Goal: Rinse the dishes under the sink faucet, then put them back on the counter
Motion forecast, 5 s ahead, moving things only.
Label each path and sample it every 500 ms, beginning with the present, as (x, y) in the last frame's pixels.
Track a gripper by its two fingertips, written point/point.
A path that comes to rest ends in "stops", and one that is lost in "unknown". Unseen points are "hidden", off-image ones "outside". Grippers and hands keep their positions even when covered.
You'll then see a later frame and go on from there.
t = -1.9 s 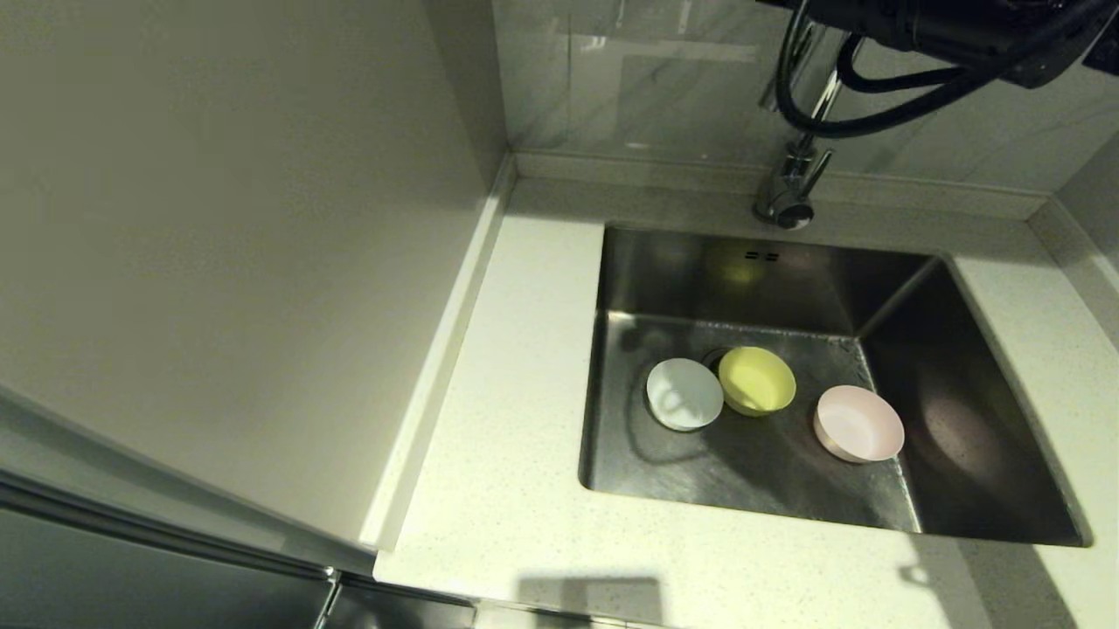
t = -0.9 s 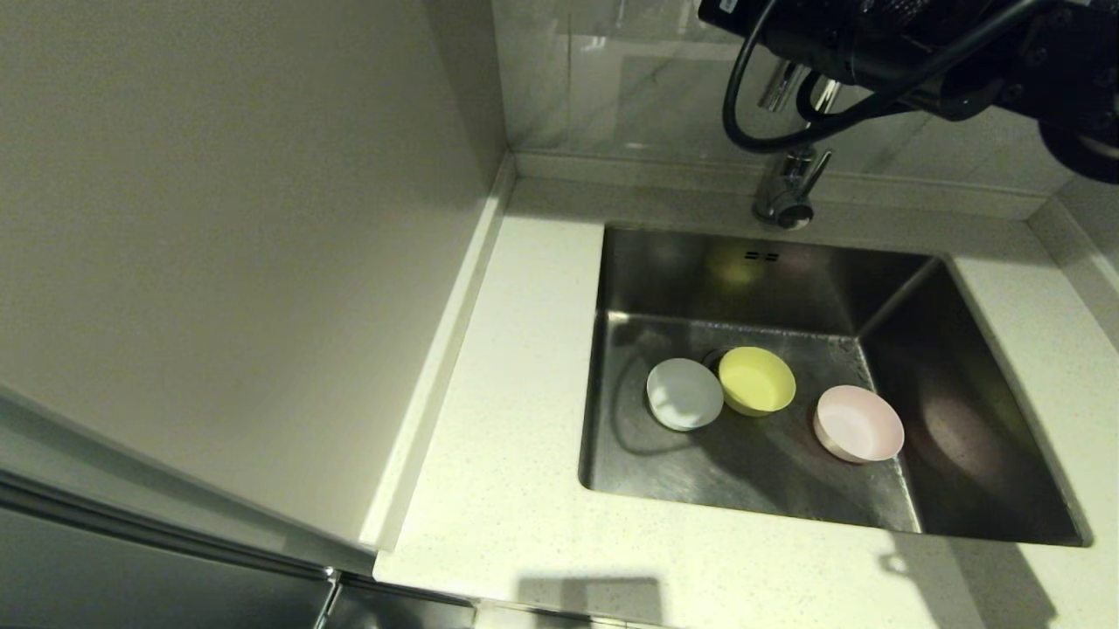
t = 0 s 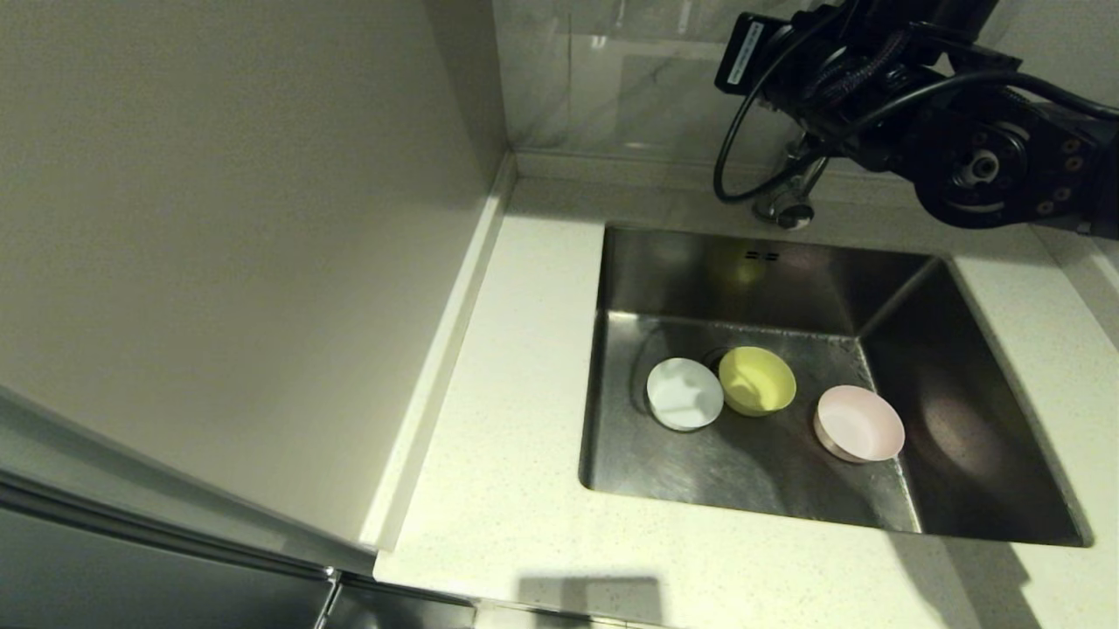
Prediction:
chrome faucet spout: (823, 63) (833, 65) (841, 65) stops
robot's right gripper: (734, 23)/(736, 23) (813, 19)/(815, 20) outside outside outside outside (939, 73)/(940, 73) (888, 96)/(888, 96) (867, 86)/(868, 87) (836, 96)/(836, 96) (824, 110)/(825, 110)

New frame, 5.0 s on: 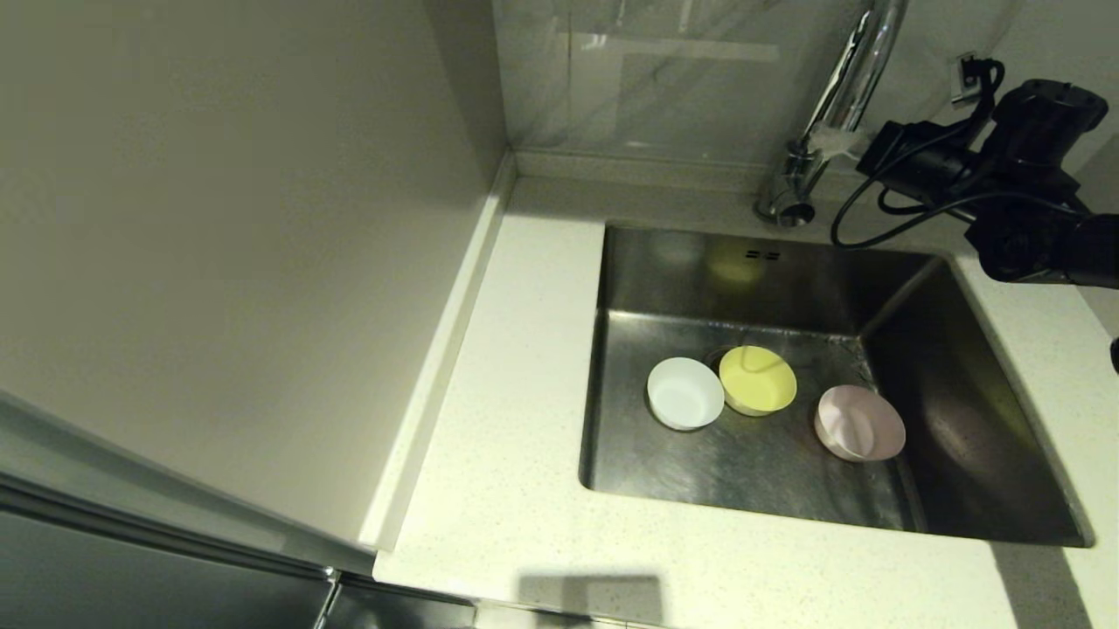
robot's right gripper: (824, 110)/(825, 110) (821, 116)/(821, 117) (841, 127)/(841, 128) (862, 95)/(862, 95) (827, 112)/(828, 112) (830, 121)/(830, 121) (848, 119)/(848, 119) (837, 111)/(838, 111) (824, 119)/(825, 119) (838, 129)/(839, 129) (862, 128)/(863, 128)

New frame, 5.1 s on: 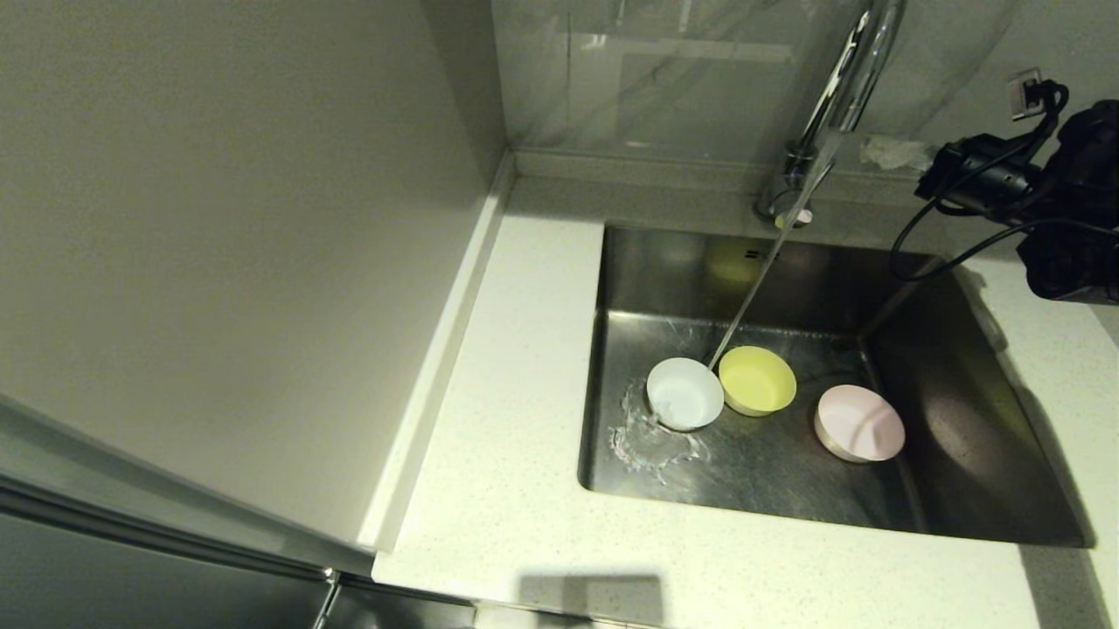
robot's right gripper: (873, 120)/(873, 120) (899, 164)/(900, 164) (968, 217)/(970, 217) (1062, 291)/(1064, 291) outside outside outside outside outside outside outside

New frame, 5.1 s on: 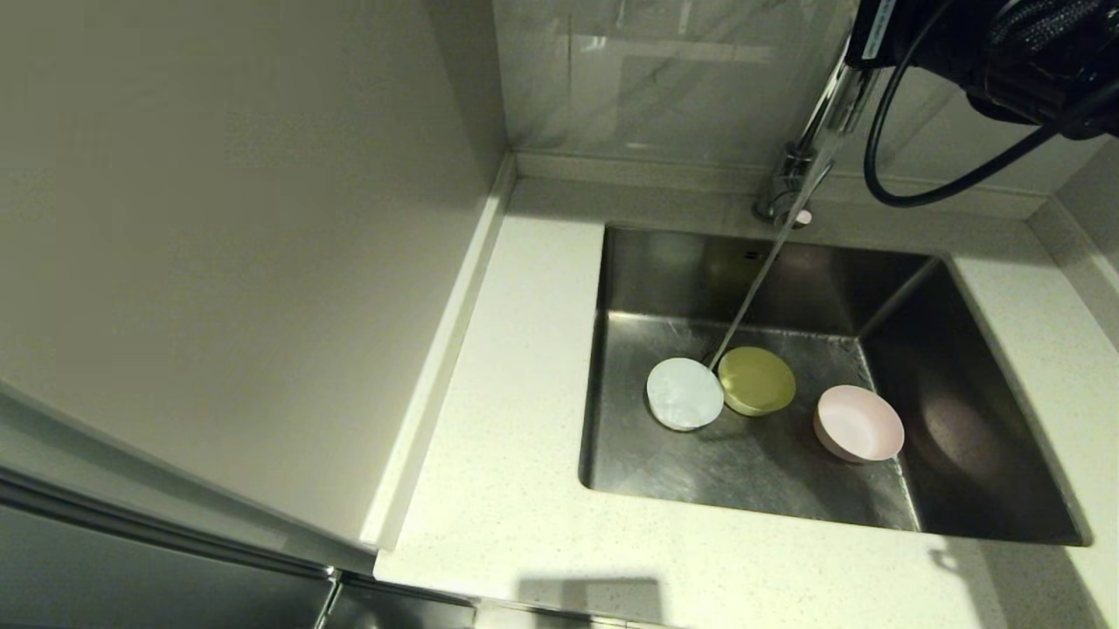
robot's right gripper: outside outside outside (836, 27)/(838, 27) outside outside outside outside outside outside outside

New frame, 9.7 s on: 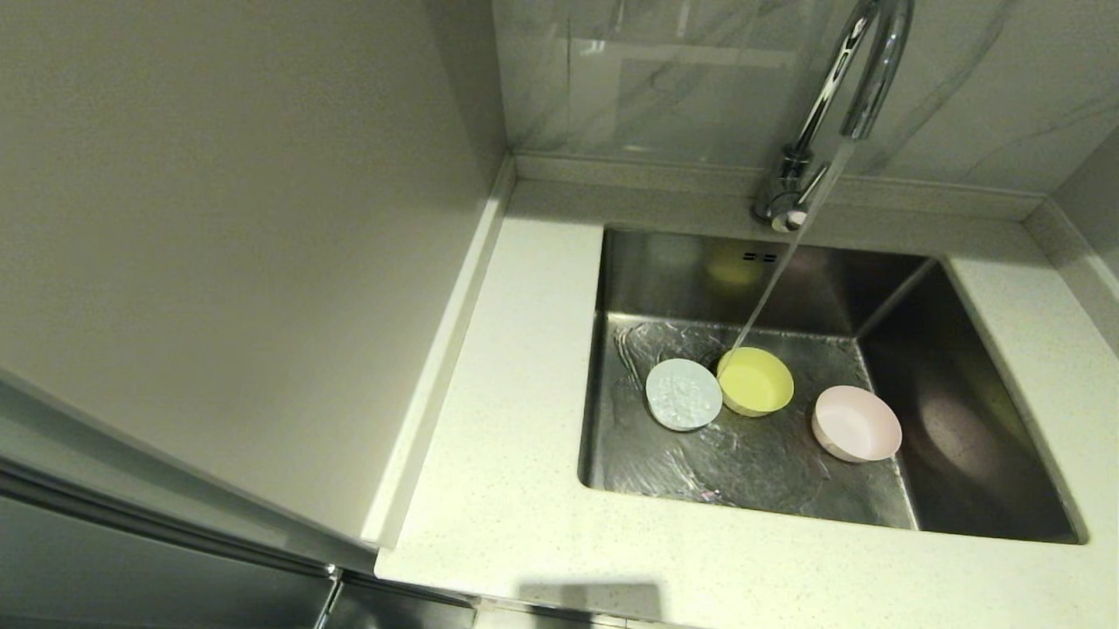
robot's right gripper: outside outside outside outside outside outside outside outside (1061, 224)/(1063, 224) (995, 155)/(995, 156) (958, 155)/(958, 157)

